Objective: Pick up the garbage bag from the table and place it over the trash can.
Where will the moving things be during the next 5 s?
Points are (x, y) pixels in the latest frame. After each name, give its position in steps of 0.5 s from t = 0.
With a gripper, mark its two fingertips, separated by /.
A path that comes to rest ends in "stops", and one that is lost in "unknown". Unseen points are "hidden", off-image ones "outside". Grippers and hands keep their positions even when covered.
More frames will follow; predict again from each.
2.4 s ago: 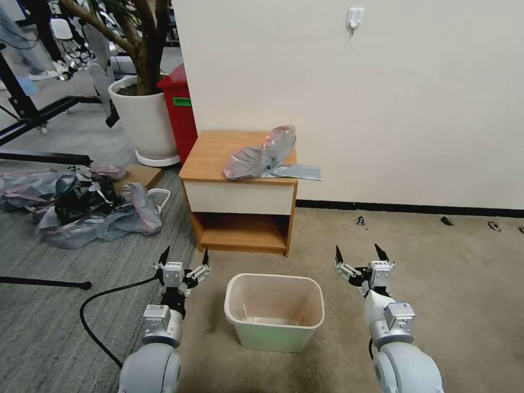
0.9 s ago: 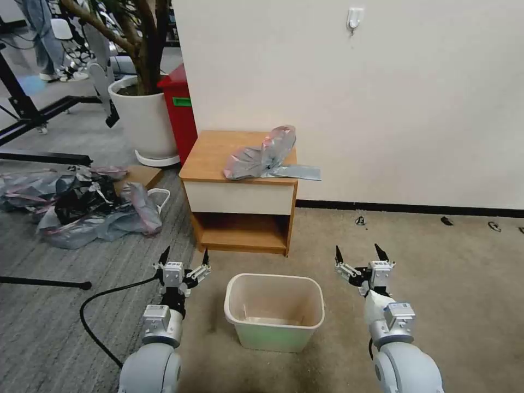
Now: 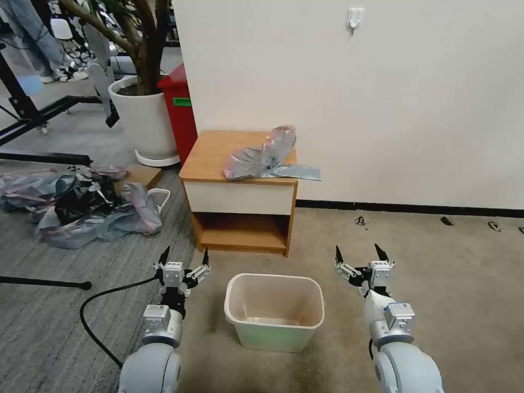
gray garbage bag: (267, 158) (267, 158) (267, 158) (267, 158) (267, 158) (267, 158) (267, 158) (267, 158) (267, 158) (267, 161) (268, 171)
robot's left gripper: (170, 249)/(207, 250) (141, 249)/(181, 246) (132, 235)/(176, 235) (136, 239)/(178, 239) (138, 238)/(179, 239) (129, 241)/(170, 240) (124, 243)/(166, 242) (122, 245)/(164, 243) stops
robot's right gripper: (376, 246)/(338, 247) (391, 247)/(351, 247) (404, 230)/(359, 231) (395, 222)/(353, 221) (339, 207)/(325, 183) (316, 191)/(308, 166) (310, 189)/(303, 164) (309, 184)/(303, 160) (307, 176)/(304, 163) (309, 170)/(309, 170) (314, 169)/(314, 169)

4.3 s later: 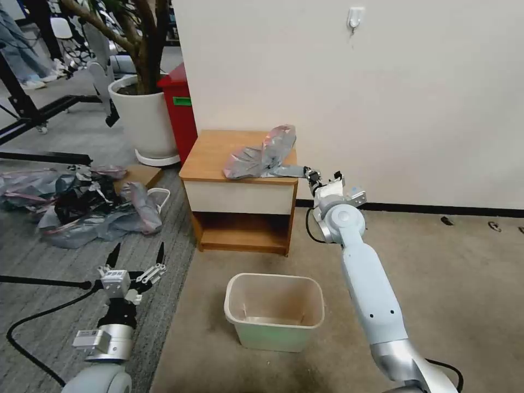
gray garbage bag: (267, 158) (268, 168) (259, 200) (239, 260) (229, 290) (233, 292) (238, 292) stops
robot's left gripper: (121, 246)/(163, 245) (120, 247)/(163, 245) (119, 244)/(161, 242) (116, 242)/(159, 240) (120, 241)/(162, 240) (127, 243)/(168, 243) (146, 234)/(187, 238) (205, 264)/(234, 276) (206, 283)/(236, 291) (207, 284)/(236, 292) (211, 286)/(236, 293)
robot's right gripper: (307, 172)/(306, 169) (311, 170)/(311, 170) (289, 223)/(289, 223) (275, 277)/(275, 277) (283, 291)/(280, 289) (306, 289)/(284, 284) (332, 279)/(297, 273) (337, 276)/(303, 268) (338, 276)/(304, 267) stops

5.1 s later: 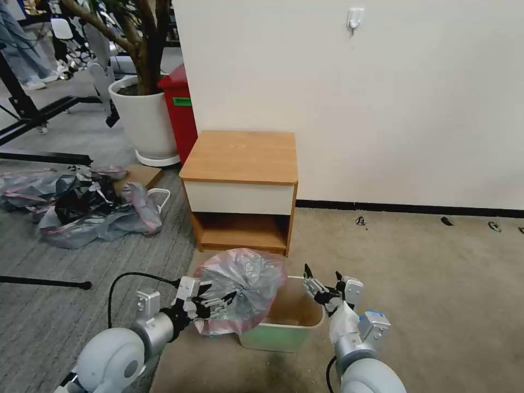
gray garbage bag: (238, 292) (239, 292) (241, 291) (242, 291) (243, 291) (245, 293) (247, 297) (247, 300) (244, 293) (241, 284) (241, 282)
white plastic trash can: (274, 312) (274, 312) (274, 312) (274, 312) (274, 312) (274, 312) (273, 313) (271, 318) (268, 306) (266, 296) (265, 296)
robot's left gripper: (210, 287)/(235, 294) (205, 289)/(228, 294) (211, 286)/(233, 291) (214, 288)/(237, 293) (219, 291)/(236, 294) (222, 294)/(238, 298) (224, 298)/(241, 301) (231, 299)/(235, 299) (231, 280)/(232, 280) (231, 273)/(231, 273) (231, 273)/(231, 273)
robot's right gripper: (337, 274)/(307, 266) (337, 275)/(308, 267) (338, 274)/(310, 266) (339, 273)/(311, 266) (339, 274)/(313, 266) (338, 274)/(313, 267) (339, 274)/(314, 266) (345, 263)/(319, 257) (320, 252)/(293, 252) (290, 284)/(268, 280) (289, 283)/(261, 279)

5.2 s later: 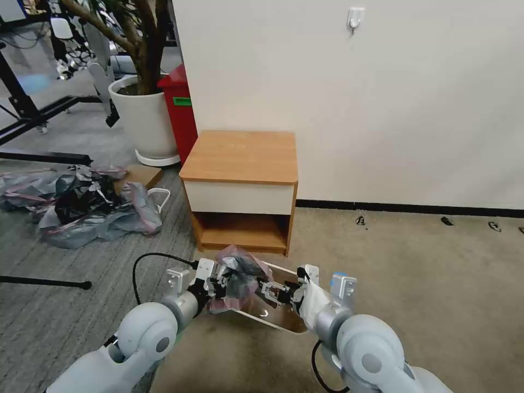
gray garbage bag: (241, 282) (242, 282) (243, 282) (244, 282) (245, 281) (250, 280) (259, 278) (262, 275) stops
robot's left gripper: (231, 272)/(231, 273) (234, 273)/(235, 274) (234, 273)/(235, 273) (235, 274)/(235, 274) (234, 274)/(235, 274) (234, 278)/(234, 278) (236, 276)/(237, 276) (236, 267)/(237, 267) (231, 256)/(231, 256) (227, 260)/(228, 260) (224, 258)/(225, 258)
robot's right gripper: (287, 283)/(259, 279) (286, 285)/(260, 280) (281, 285)/(266, 282) (273, 285)/(272, 285) (271, 277)/(271, 277) (276, 253)/(276, 253) (296, 254)/(296, 254) (314, 261)/(314, 261) (321, 269)/(321, 269) (325, 271)/(325, 271) (323, 279)/(323, 279)

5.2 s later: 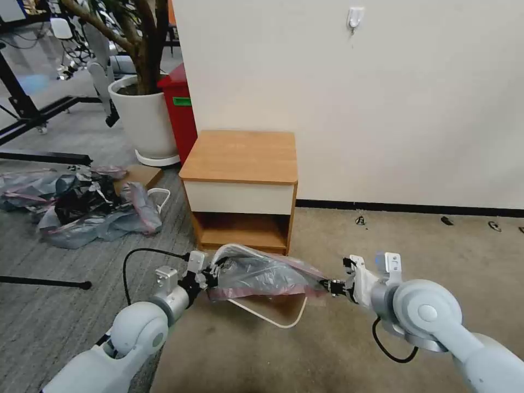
gray garbage bag: (264, 276) (268, 272) (266, 269) (260, 256) (258, 249) (263, 250) (266, 251) (267, 251) (264, 250) (258, 241) (254, 236)
white plastic trash can: (261, 286) (268, 284) (261, 281) (255, 268) (253, 262) (257, 263) (260, 264) (260, 264) (258, 263) (251, 248) (245, 242)
robot's left gripper: (225, 257)/(226, 257) (231, 256)/(232, 256) (225, 257)/(226, 258) (219, 249)/(219, 249) (218, 242)/(219, 243) (224, 245)/(224, 245) (225, 246)/(226, 246) (225, 246)/(226, 246) (224, 244)/(224, 244) (216, 238)/(217, 238) (209, 231)/(209, 231)
robot's right gripper: (322, 283)/(322, 283) (326, 286)/(320, 285) (345, 279)/(320, 279) (339, 258)/(309, 249) (282, 275)/(258, 261) (284, 264)/(262, 249) (272, 256)/(260, 246) (267, 250)/(265, 249) (265, 247)/(265, 247) (267, 252)/(267, 252) (272, 265)/(271, 265)

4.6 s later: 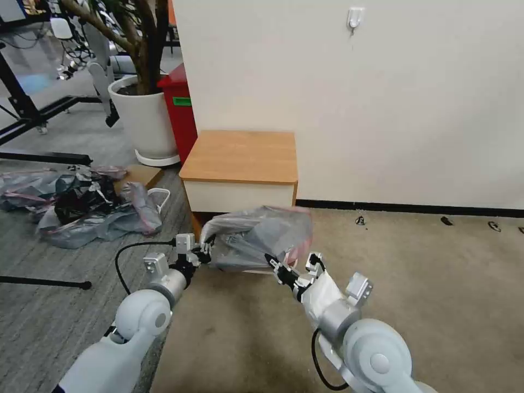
gray garbage bag: (257, 239) (253, 235) (248, 237) (242, 238) (237, 241) (234, 247) (235, 249) (235, 248) stops
white plastic trash can: (250, 245) (244, 241) (239, 241) (234, 242) (230, 244) (228, 248) (228, 249) (228, 248) stops
robot's left gripper: (215, 237)/(216, 237) (209, 231)/(209, 231) (209, 237)/(210, 236) (203, 235)/(204, 235) (196, 234)/(196, 234) (196, 234)/(196, 234) (194, 232)/(194, 232) (194, 233)/(195, 233) (193, 233)/(194, 233) (195, 232)/(196, 232) (198, 231)/(199, 231)
robot's right gripper: (267, 254)/(267, 254) (273, 266)/(273, 266) (281, 271)/(281, 271) (297, 278)/(282, 274) (306, 278)/(276, 273) (305, 253)/(280, 248) (293, 251)/(274, 248) (292, 249)/(279, 246) (293, 248)/(280, 245) (295, 246)/(282, 244) (296, 244)/(282, 243)

